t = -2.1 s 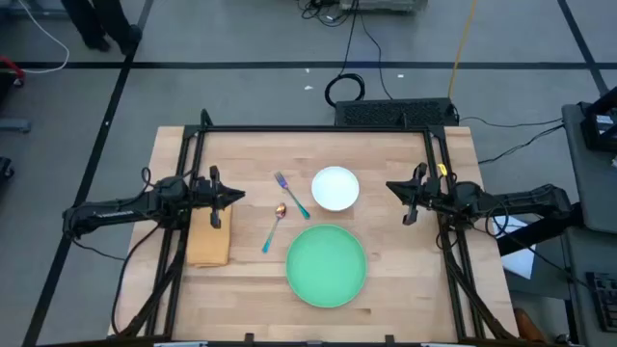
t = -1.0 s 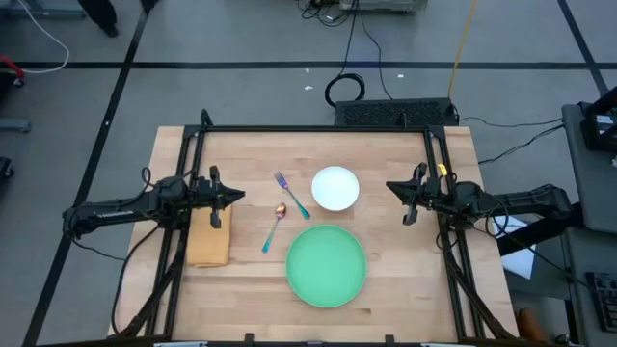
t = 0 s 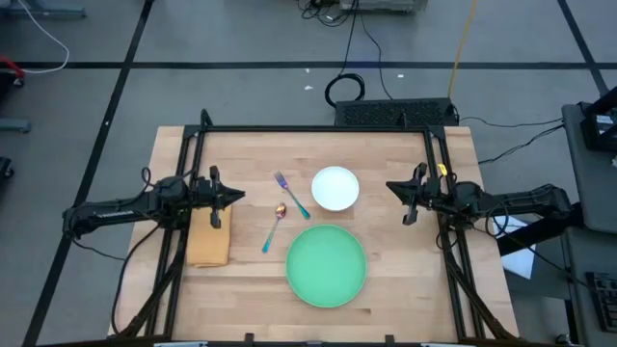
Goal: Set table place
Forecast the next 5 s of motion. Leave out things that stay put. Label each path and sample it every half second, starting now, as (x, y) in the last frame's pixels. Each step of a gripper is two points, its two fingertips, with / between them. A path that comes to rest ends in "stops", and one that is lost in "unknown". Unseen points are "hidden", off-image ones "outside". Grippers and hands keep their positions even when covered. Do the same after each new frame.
robot's right gripper: (386, 183)/(386, 183) (386, 183)/(386, 183) (386, 183)/(386, 183) (386, 183)/(386, 183) (387, 182)/(387, 182) (384, 182)/(384, 182) (369, 180)/(373, 173) (366, 178)/(372, 169) (362, 175)/(370, 167) (350, 182)/(356, 172) (349, 174)/(357, 166)

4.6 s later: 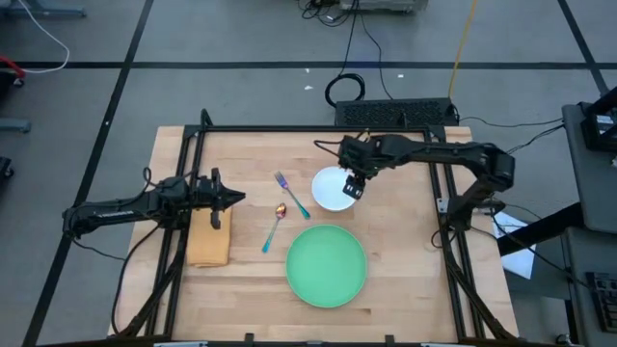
white bowl: (335, 188) (335, 188) (335, 188) (335, 188) (335, 189) (334, 191) (332, 190) (333, 193) (332, 226) (330, 249) (328, 265)
robot's right gripper: (350, 181)/(355, 171) (350, 174)/(358, 166) (348, 178)/(357, 171) (346, 182)/(354, 175) (344, 181)/(351, 175) (346, 177)/(346, 177) (344, 174)/(344, 174) (341, 171)/(341, 171) (334, 202)/(334, 202) (326, 227)/(326, 227) (326, 239)/(326, 239)

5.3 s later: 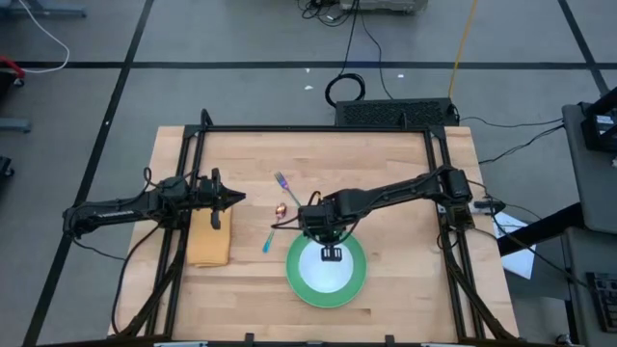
robot's right gripper: (323, 240)/(323, 240) (328, 241)/(328, 241) (331, 239)/(331, 239) (329, 239)/(329, 236) (325, 233)/(325, 232) (335, 223)/(335, 223) (361, 220)/(361, 220) (370, 231)/(370, 231) (375, 242)/(375, 242) (381, 242)/(381, 242) (387, 234)/(387, 234)

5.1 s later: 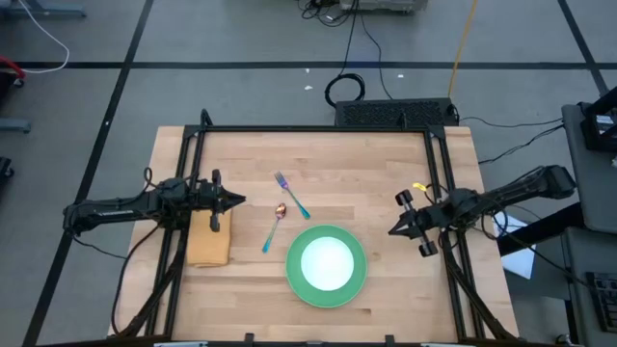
robot's left gripper: (245, 198)/(246, 200) (246, 198)/(246, 200) (246, 188)/(246, 190) (268, 170)/(268, 172) (288, 164)/(287, 165) (290, 162)/(289, 164) (292, 170)/(288, 177) (297, 182)/(289, 192) (295, 187)/(287, 197) (295, 188)/(286, 197) (291, 192)/(285, 197)
robot's right gripper: (389, 234)/(389, 234) (383, 227)/(383, 227) (382, 229)/(382, 229) (383, 228)/(383, 228) stops

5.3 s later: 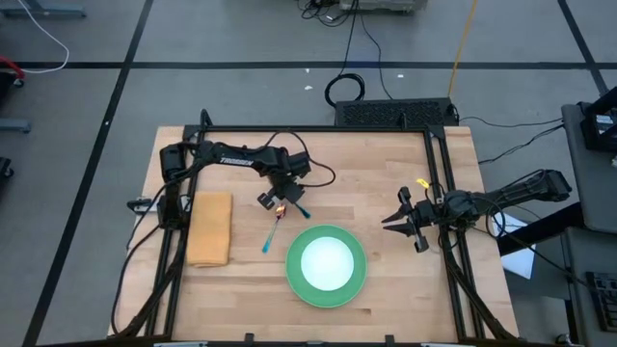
iridescent fork with teal handle: (290, 198) (297, 191) (290, 192) (272, 217) (267, 231) (262, 246) (257, 259) (257, 266) (258, 274) (258, 275) (264, 266)
robot's left gripper: (287, 195)/(287, 195) (295, 190)/(294, 190) (289, 186)/(289, 186) (269, 215)/(269, 215) (251, 240)/(251, 240) (251, 245)/(251, 245) (259, 255)/(259, 255) (260, 262)/(260, 262) (259, 269)/(259, 269) (260, 269)/(260, 269) (268, 260)/(268, 260)

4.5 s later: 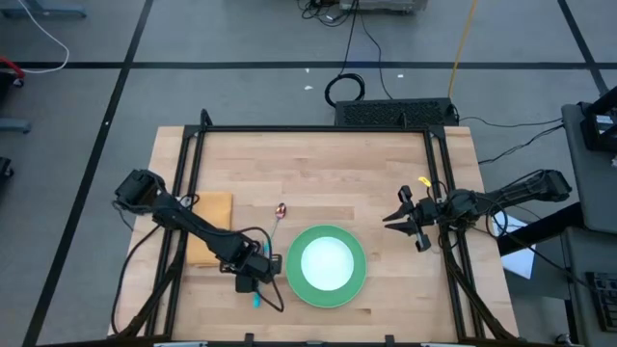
iridescent fork with teal handle: (258, 275) (264, 266) (274, 266) stops
robot's left gripper: (260, 269)/(260, 269) (268, 260)/(268, 260) (279, 261)/(279, 261) (280, 261)/(279, 261) (280, 261)/(279, 261) (280, 261)/(277, 261) (280, 260)/(275, 260) (282, 261)/(277, 261) (284, 263)/(279, 264) (277, 266)/(276, 266) (273, 273)/(273, 273)

